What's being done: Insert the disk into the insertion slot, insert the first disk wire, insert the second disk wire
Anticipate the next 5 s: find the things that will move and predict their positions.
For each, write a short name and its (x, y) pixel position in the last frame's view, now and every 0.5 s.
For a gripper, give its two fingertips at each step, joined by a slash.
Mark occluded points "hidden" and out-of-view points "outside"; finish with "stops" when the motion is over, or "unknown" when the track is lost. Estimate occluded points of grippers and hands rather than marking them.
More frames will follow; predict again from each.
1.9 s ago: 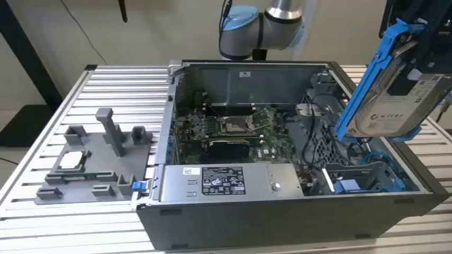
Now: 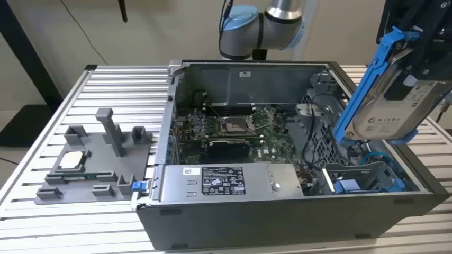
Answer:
hard disk in blue caddy: (392, 92) (393, 94) (393, 97) (394, 100) (394, 102) (391, 107) (389, 112) (386, 116) (385, 118) (384, 120) (382, 122)
gripper: (387, 91)/(387, 91) (387, 94)/(387, 94) (390, 97)/(390, 97) (391, 100)/(391, 100) (391, 101)/(391, 101) (389, 105)/(389, 105) (385, 111)/(385, 111) (382, 114)/(382, 114) (382, 115)/(382, 115) (381, 116)/(381, 116) (378, 120)/(378, 120)

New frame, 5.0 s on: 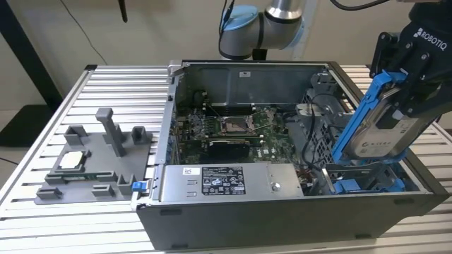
hard disk in blue caddy: (382, 122) (379, 129) (376, 134) (374, 138) (372, 141) (371, 144) (368, 148) (367, 151) (354, 175) (350, 184) (349, 188)
gripper: (378, 120)/(378, 120) (377, 126)/(377, 126) (376, 131)/(376, 131) (374, 134)/(374, 134) (372, 138)/(372, 138) (370, 140)/(370, 140) (368, 144)/(368, 144) (365, 148)/(365, 148) (359, 117)/(391, 162) (363, 110)/(396, 156) (363, 110)/(396, 155)

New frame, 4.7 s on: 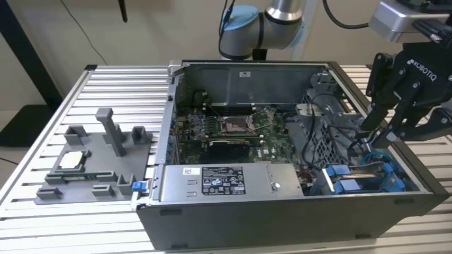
gripper: (363, 110)/(396, 155) (363, 110)/(396, 155) (363, 110)/(395, 155) (362, 110)/(394, 154) (359, 107)/(389, 150) (356, 107)/(385, 149) (354, 108)/(382, 150) (352, 109)/(380, 149) (353, 109)/(381, 149) (354, 109)/(381, 150) (361, 132)/(361, 132)

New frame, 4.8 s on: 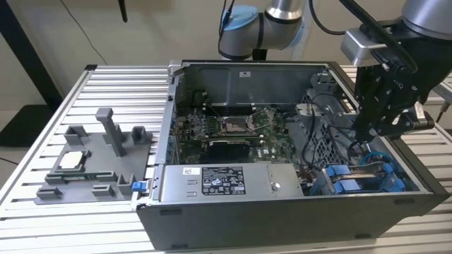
gripper: (353, 110)/(380, 150) (360, 131)/(360, 131) (360, 131)/(360, 131) (360, 131)/(360, 131) (360, 131)/(360, 131) (364, 133)/(364, 133) (370, 136)/(370, 136) (373, 141)/(373, 141) (376, 150)/(376, 150) (373, 154)/(373, 154) (373, 154)/(373, 154)

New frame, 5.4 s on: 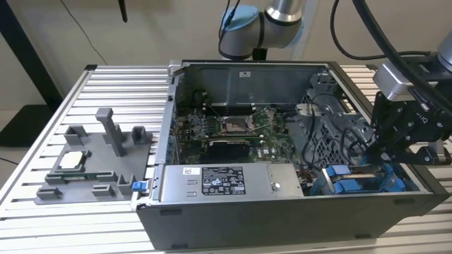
gripper: (373, 157)/(373, 157) (373, 159)/(373, 159) (373, 161)/(373, 161) (372, 162)/(372, 162) (372, 162)/(372, 162) (372, 162)/(372, 162) (372, 163)/(372, 163) (372, 164)/(372, 164) (372, 163)/(372, 163) (371, 164)/(371, 164) (364, 139)/(388, 183)

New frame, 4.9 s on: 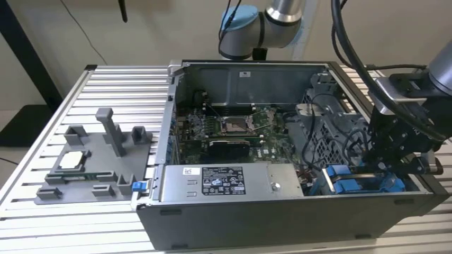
gripper: (364, 140)/(387, 184) (367, 134)/(392, 178) (370, 130)/(396, 174) (372, 127)/(398, 171) (378, 119)/(405, 163) (381, 116)/(408, 160) (383, 112)/(411, 156) (386, 110)/(413, 153) (386, 107)/(413, 149) (389, 107)/(416, 149) (398, 132)/(398, 132)

